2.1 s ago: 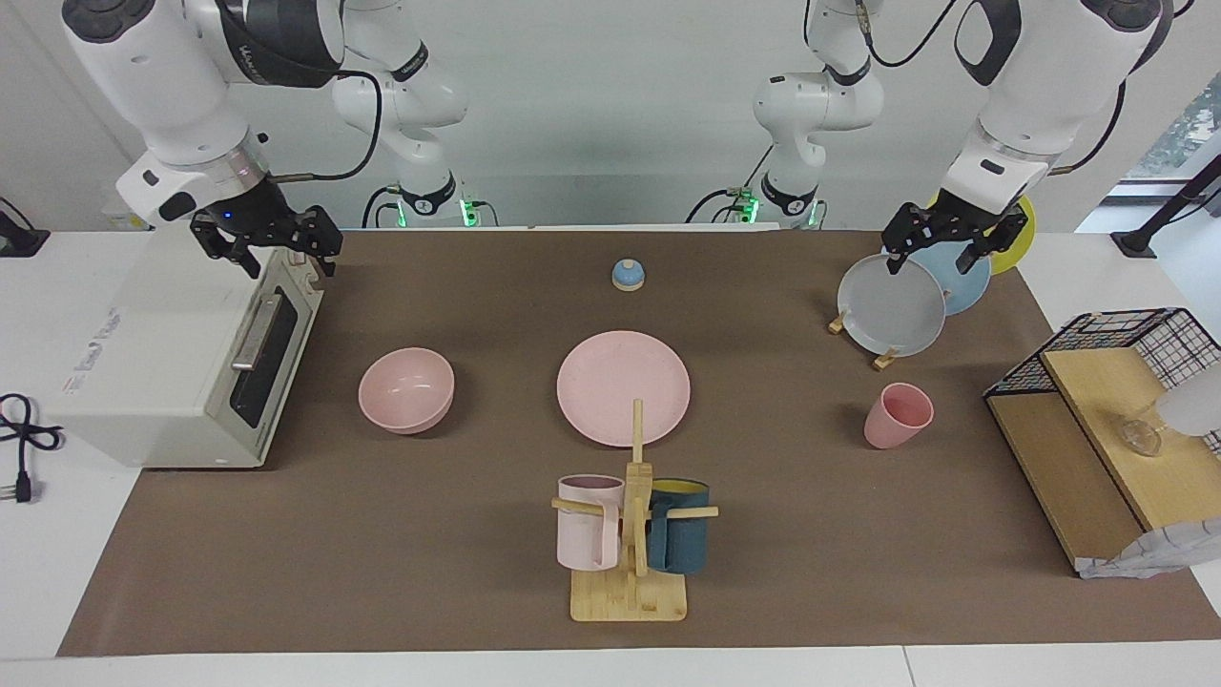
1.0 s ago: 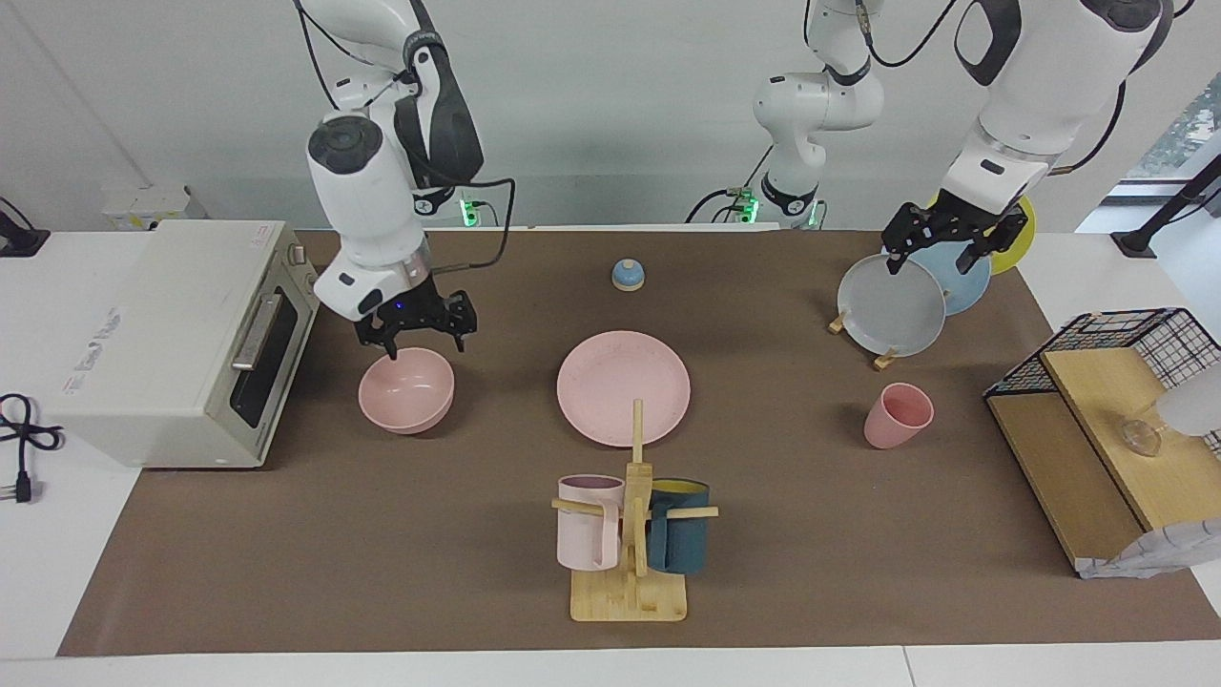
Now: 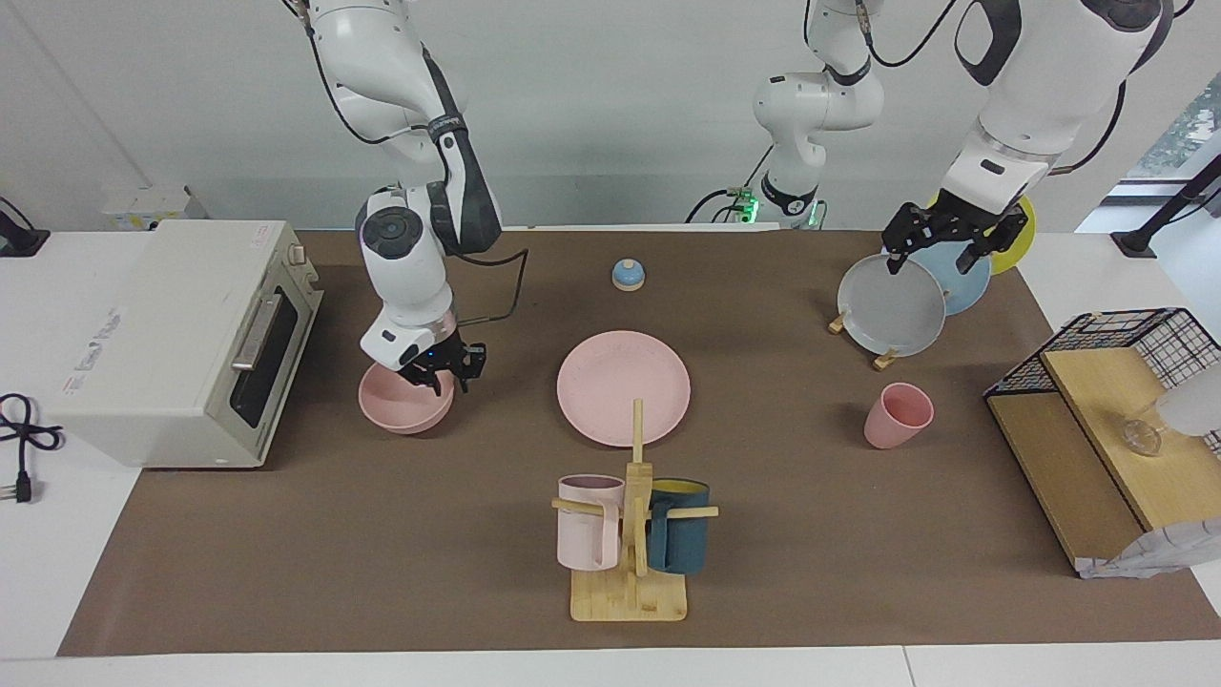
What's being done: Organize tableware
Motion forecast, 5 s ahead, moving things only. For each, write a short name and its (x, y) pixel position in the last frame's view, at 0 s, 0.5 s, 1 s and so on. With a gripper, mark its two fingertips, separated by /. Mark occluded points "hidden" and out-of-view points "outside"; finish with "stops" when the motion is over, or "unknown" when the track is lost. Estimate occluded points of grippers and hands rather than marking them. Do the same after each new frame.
pink bowl: (406, 389) (463, 374) (556, 350) (613, 368) stops
pink handleless cup: (897, 414) (897, 414) (897, 414) (897, 414) (897, 414) (897, 414) (897, 414) (897, 414) (897, 414) (904, 387) (757, 325)
robot's left gripper: (897, 269)/(961, 268) (897, 269)/(961, 268) (897, 269)/(961, 268) (897, 269)/(961, 268) (895, 290)/(959, 289) (868, 398)/(926, 397) (860, 408)/(915, 403) (854, 414)/(904, 408) (868, 416)/(885, 414) (885, 383)/(888, 383) (738, 312)/(741, 311)
robot's right gripper: (438, 393)/(464, 389) (469, 379)/(472, 378) (610, 352)/(613, 352) (656, 375)/(658, 375) (663, 373)/(665, 373) (638, 368)/(668, 370) (464, 322)/(518, 321) (304, 281)/(376, 277) (265, 271)/(332, 271) stops

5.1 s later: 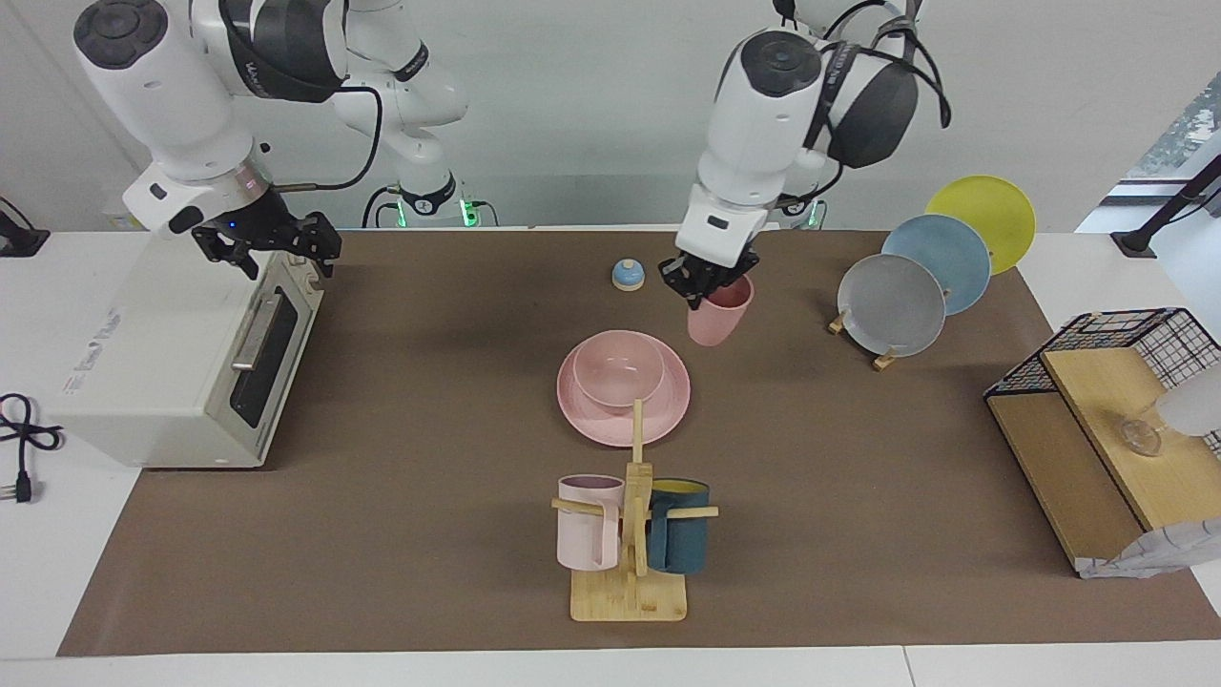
pink handleless cup: (719, 309) (646, 328) (632, 345) (624, 357) stops
robot's left gripper: (696, 307)/(699, 307) (616, 332)/(619, 331) (608, 349)/(611, 348) (600, 363)/(602, 362) (586, 369)/(608, 359) (599, 355)/(648, 333) (793, 304)/(850, 287) (864, 273)/(924, 265) (854, 264)/(914, 258) stops

